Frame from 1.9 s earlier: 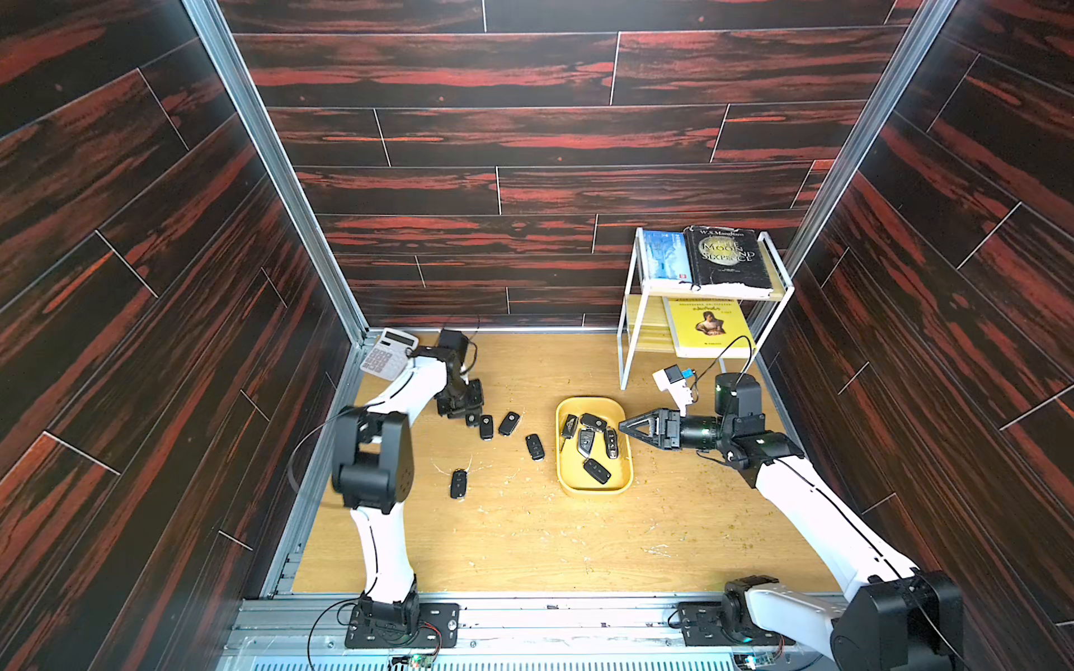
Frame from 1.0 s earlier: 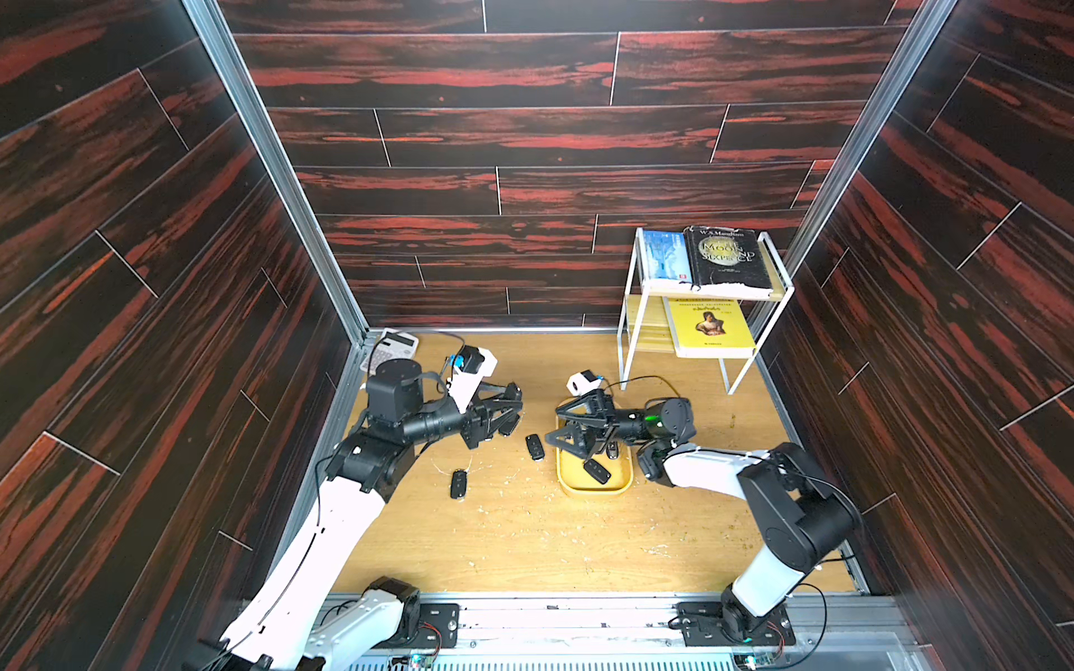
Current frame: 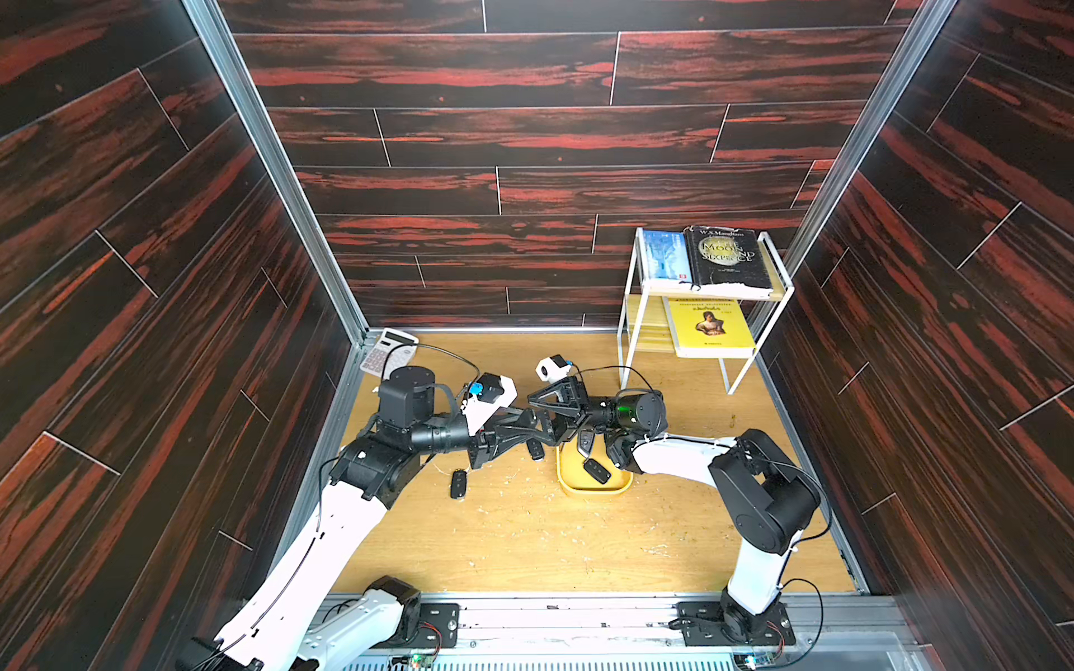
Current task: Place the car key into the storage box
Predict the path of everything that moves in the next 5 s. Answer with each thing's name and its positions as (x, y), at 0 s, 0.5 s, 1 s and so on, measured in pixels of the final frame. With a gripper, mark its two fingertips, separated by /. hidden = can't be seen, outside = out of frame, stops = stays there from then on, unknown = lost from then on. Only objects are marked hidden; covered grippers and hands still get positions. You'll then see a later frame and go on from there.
black car key fob: (527, 419) (526, 421) (525, 421) (523, 421) (521, 421) (519, 421) (532, 416) (552, 406) (577, 431) (588, 455) (590, 461)
left gripper: (529, 418)/(535, 428) (529, 419)/(535, 429) (528, 419)/(534, 429) (524, 418)/(533, 433) (517, 415)/(532, 440) (510, 413)/(530, 448) (468, 361)/(490, 385) (432, 394)/(475, 388) (421, 433)/(475, 405) stops
right gripper: (529, 398)/(520, 426) (526, 406)/(516, 430) (520, 415)/(513, 430) (516, 417)/(513, 428) (515, 417)/(512, 428) (513, 416)/(510, 428) (529, 411)/(525, 424) (548, 401)/(546, 413) (575, 424)/(575, 439) (583, 450)/(590, 462) (585, 456)/(594, 467)

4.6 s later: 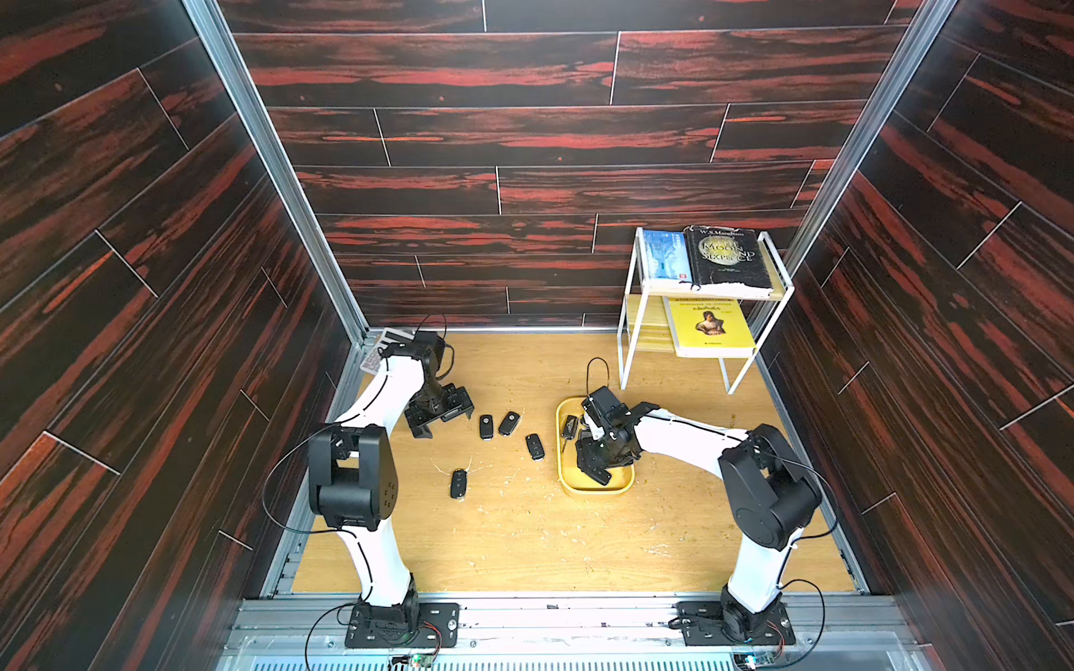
left gripper: (420, 438)/(473, 411) (420, 436)/(473, 411) (421, 435)/(472, 411) (423, 433)/(473, 411) (434, 431)/(480, 412) (449, 430)/(490, 416) (459, 429)/(495, 419) (467, 428)/(498, 422) (471, 430)/(496, 425) (474, 431)/(492, 429) (495, 420)/(510, 421)

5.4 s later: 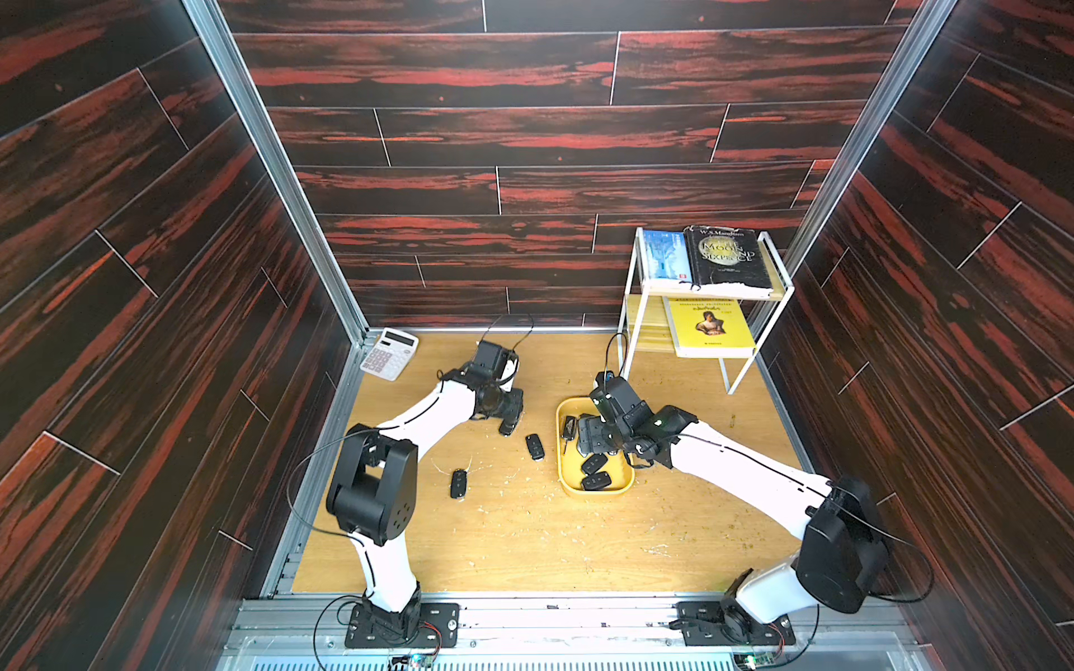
black car key with silver trim: (515, 399) (529, 411) (543, 417) (557, 418) (564, 415) (567, 432) stops
left gripper: (508, 398)/(522, 401) (524, 408)/(535, 416) (542, 412)/(549, 423) (559, 413)/(562, 425) (569, 407)/(569, 422) (573, 425)/(571, 442) stops
right gripper: (581, 453)/(596, 451) (581, 446)/(592, 450) (597, 422)/(602, 431) (608, 427)/(606, 440) (617, 423)/(593, 449) (601, 435)/(577, 465) (590, 430)/(571, 468) (584, 431)/(567, 476) (583, 430)/(566, 475) (581, 429)/(565, 471) (590, 428)/(575, 472)

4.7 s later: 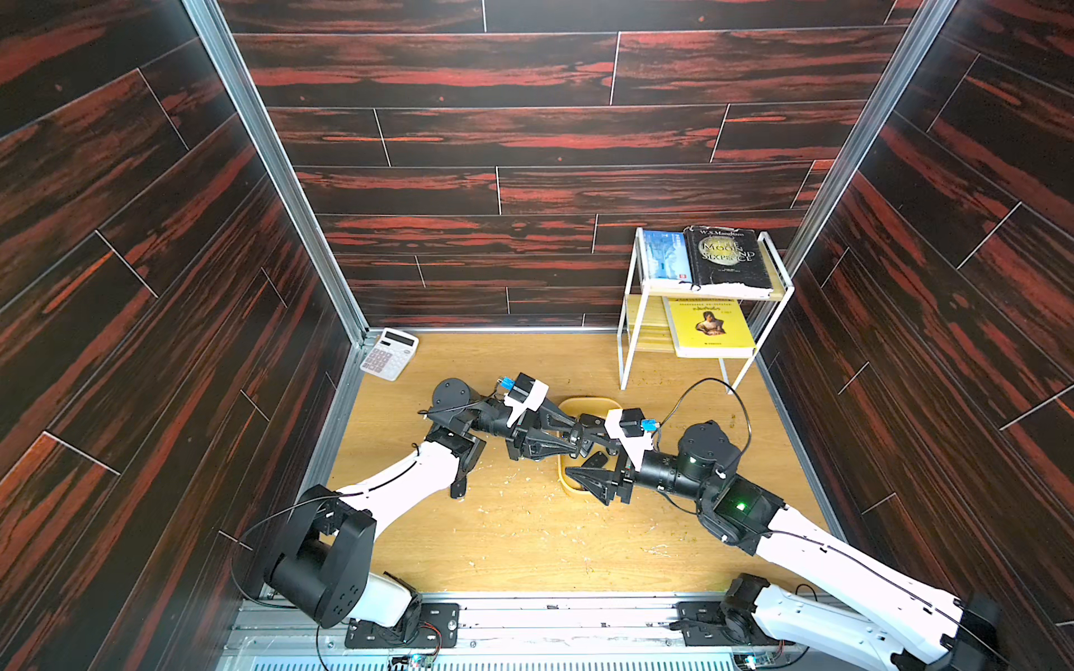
black car key with silver trim: (574, 440) (570, 430) (567, 424) (567, 424) (567, 424) (567, 424) (568, 424) (574, 421) (578, 419) stops
left gripper: (581, 431)/(577, 450) (576, 423)/(573, 440) (574, 418)/(571, 434) (574, 418)/(571, 434) (574, 418)/(571, 434) (574, 418)/(571, 434) (575, 416)/(571, 433) (581, 413)/(576, 429) (585, 411)/(580, 426) stops
right gripper: (581, 428)/(564, 470) (596, 428)/(582, 473) (614, 421)/(612, 468) (636, 417)/(648, 477) (631, 413)/(639, 475) (610, 405)/(603, 455) (590, 409)/(568, 444) (586, 416)/(568, 449) (584, 417)/(567, 450) (580, 418)/(566, 445) (574, 421)/(563, 436)

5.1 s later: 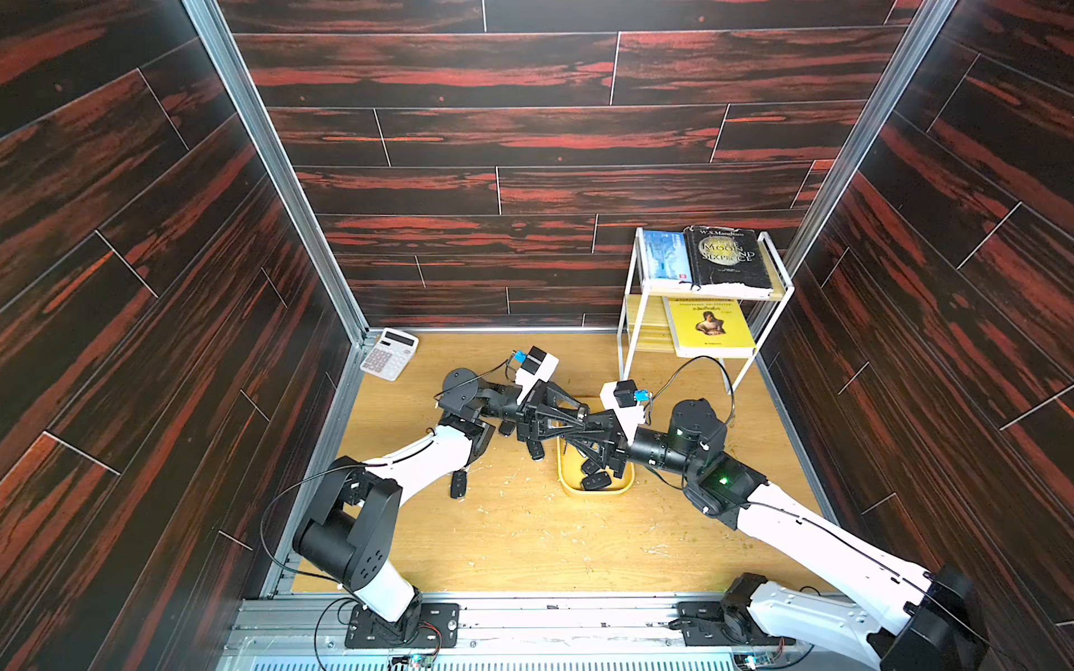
black car key with silver trim: (582, 418) (580, 418) (580, 416) (584, 411) (591, 412) (592, 425) (588, 440) (582, 450) (575, 459) stops
left gripper: (589, 409)/(584, 424) (594, 403)/(580, 438) (560, 377)/(557, 412) (515, 351)/(526, 368) (476, 370)/(501, 378) (458, 394)/(491, 401) (457, 401)/(490, 406) (457, 403)/(491, 408) (458, 404)/(492, 409) (461, 405)/(495, 409) (468, 406)/(503, 406)
right gripper: (572, 421)/(562, 434) (571, 419)/(565, 431) (571, 418)/(566, 429) (576, 416)/(570, 426) (587, 415)/(579, 426) (592, 424)/(585, 435) (590, 437)/(583, 446) (585, 447)/(576, 453) (580, 458)/(569, 460) stops

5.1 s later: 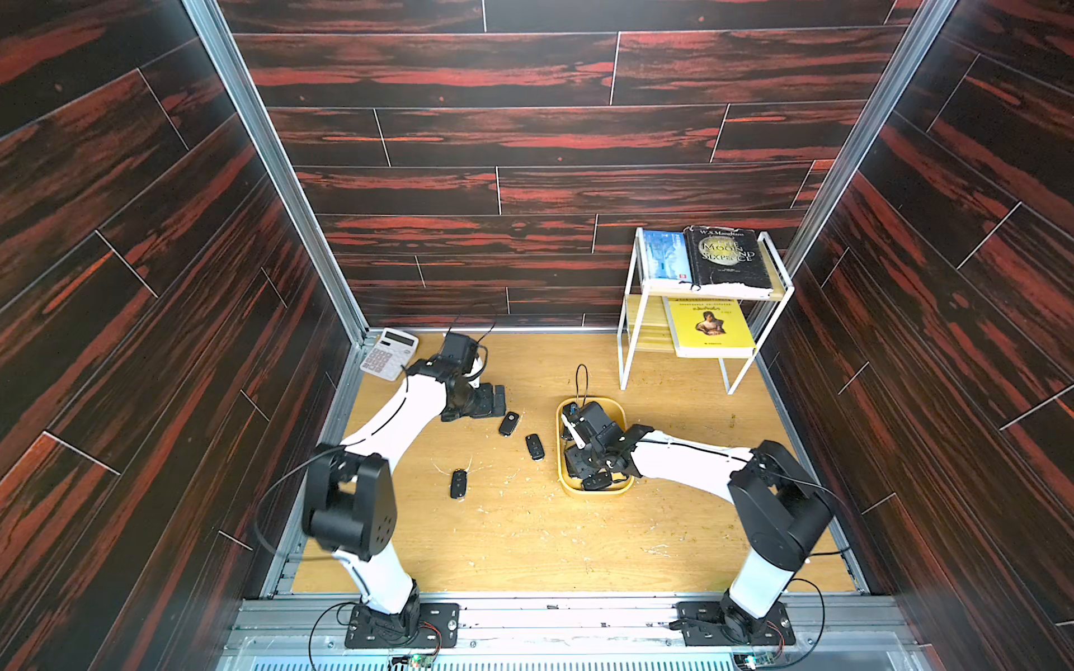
black car key fob: (508, 423) (508, 423) (508, 423) (508, 423) (507, 423) (513, 414) (521, 404) (530, 391) stops
left gripper: (470, 406)/(505, 406) (465, 416)/(510, 411) (482, 419)/(525, 423) (485, 423)/(520, 425) (496, 423)/(516, 426) (506, 414)/(521, 419) (515, 403)/(529, 410) (525, 389)/(539, 399) stops
right gripper: (586, 461)/(567, 460) (596, 443)/(581, 450) (606, 440)/(591, 453) (605, 424)/(597, 448) (609, 424)/(602, 448) (596, 419)/(592, 438) (580, 412)/(578, 426) (559, 403)/(559, 411) (536, 386)/(538, 398) (529, 385)/(532, 397) (526, 387)/(529, 398)

